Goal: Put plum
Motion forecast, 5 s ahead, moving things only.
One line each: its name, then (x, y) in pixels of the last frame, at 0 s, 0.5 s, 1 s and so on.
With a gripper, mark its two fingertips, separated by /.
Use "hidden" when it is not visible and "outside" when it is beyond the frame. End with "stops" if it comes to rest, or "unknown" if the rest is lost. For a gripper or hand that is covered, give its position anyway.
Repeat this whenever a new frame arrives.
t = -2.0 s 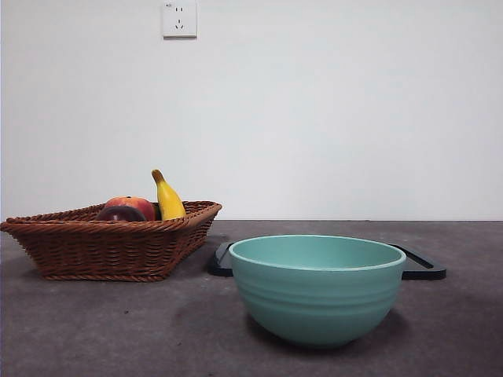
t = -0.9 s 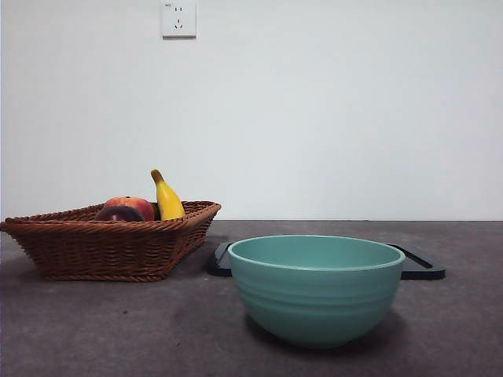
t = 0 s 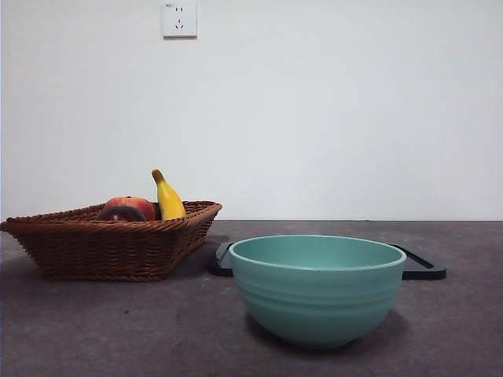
dark purple plum: (119, 231) (119, 231) (119, 231) (119, 231) (118, 231) (114, 229) (127, 183) (221, 76) (300, 204) (312, 271) (310, 277)
left gripper: outside outside (9, 60)/(61, 13) (55, 124)/(107, 102) (90, 202)/(140, 195) (91, 233)/(139, 231) (107, 187)/(156, 190) (196, 91)/(256, 85) (273, 208)/(341, 209) (287, 272)/(356, 279) (291, 248)/(361, 252)

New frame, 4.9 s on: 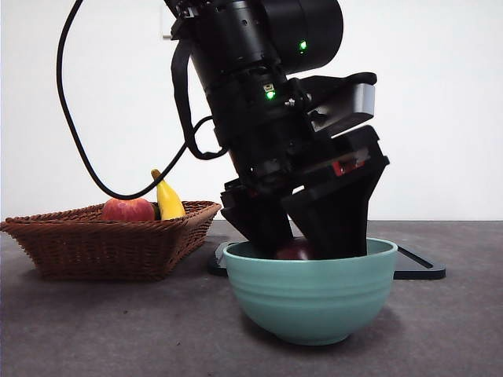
dark purple plum: (310, 277) (313, 277) (315, 277) (316, 277) (316, 277) (316, 277) (315, 264) (311, 200) (316, 170) (311, 225) (310, 230)
teal bowl: (310, 288) (314, 290) (316, 290) (316, 290) (316, 290) (316, 290) (314, 276) (305, 210) (310, 176) (310, 232) (310, 237)
left gripper: (288, 275)/(360, 286) (304, 144)/(364, 125) outside (18, 60)/(47, 0) (21, 57)/(48, 0) (23, 56)/(50, 0) stops
right gripper: outside outside outside outside (432, 61)/(482, 125) (372, 198)/(417, 213) (347, 250)/(384, 251) (343, 193)/(363, 194) (345, 166)/(354, 167) (342, 217)/(353, 217) (335, 191)/(362, 196)

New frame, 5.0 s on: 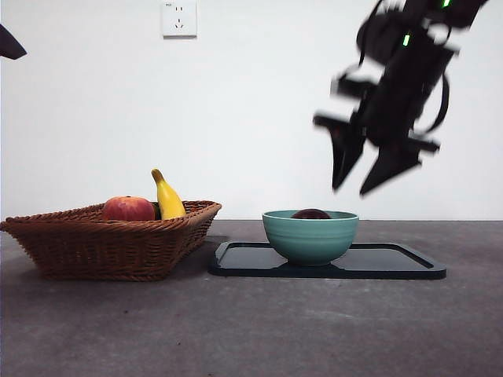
dark purple plum: (310, 230) (310, 230) (310, 230) (310, 230) (310, 230) (310, 230) (310, 230) (310, 230) (310, 230) (310, 203) (275, 96)
left gripper: (24, 55)/(52, 0) (24, 55)/(52, 0) (24, 55)/(52, 0) (24, 55)/(52, 0) (68, 45)/(100, 0) (181, 81)/(223, 47) (274, 135)/(320, 114) (287, 195)/(333, 187) (292, 228)/(337, 227) (292, 203)/(336, 204) (258, 96)/(301, 92)
right gripper: (335, 190)/(362, 195) (397, 21)/(426, 36) (461, 23)/(485, 55) (473, 20)/(496, 56) stops

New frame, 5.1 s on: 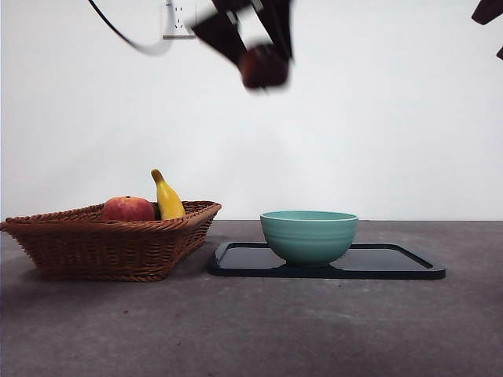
dark purple plum: (264, 67) hidden (78, 20) (100, 161) (105, 228) (107, 231) stops
left gripper: (246, 67)/(290, 61) outside (52, 20)/(111, 12) (81, 157)/(129, 159) (90, 224)/(136, 228) (90, 228)/(135, 233) (92, 192)/(135, 189) (82, 91)/(121, 64) (50, 46)/(81, 0) stops
right gripper: (474, 20)/(497, 57) (474, 20)/(498, 56) (476, 15)/(499, 51) (475, 15)/(498, 51) (475, 15)/(498, 51) (475, 14)/(498, 51) (474, 14)/(497, 50) (471, 12)/(494, 48) (471, 12)/(494, 48) (428, 38)/(460, 71) (361, 118)/(401, 139)

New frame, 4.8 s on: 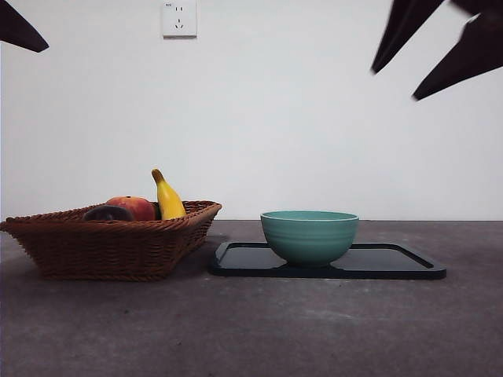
teal bowl: (310, 237) (310, 237) (311, 237) (315, 181) (334, 68) (329, 187) (323, 283) (322, 288) stops
left gripper: (46, 48)/(79, 0) (46, 48)/(79, 0) (46, 48)/(79, 0) (46, 48)/(79, 0) (46, 48)/(79, 0) (46, 48)/(79, 0) (46, 48)/(79, 0) (45, 49)/(77, 0) (42, 51)/(73, 0) (45, 35)/(60, 0) (50, 20)/(56, 8)
right gripper: (373, 71)/(415, 98) (345, 175)/(384, 190) (343, 223)/(361, 227) (352, 172)/(360, 173) (379, 64)/(390, 65) (374, 168)/(386, 170) (361, 250)/(385, 254) (374, 160)/(411, 175) (470, 28)/(485, 63) (494, 9)/(501, 31) (491, 3)/(501, 9)

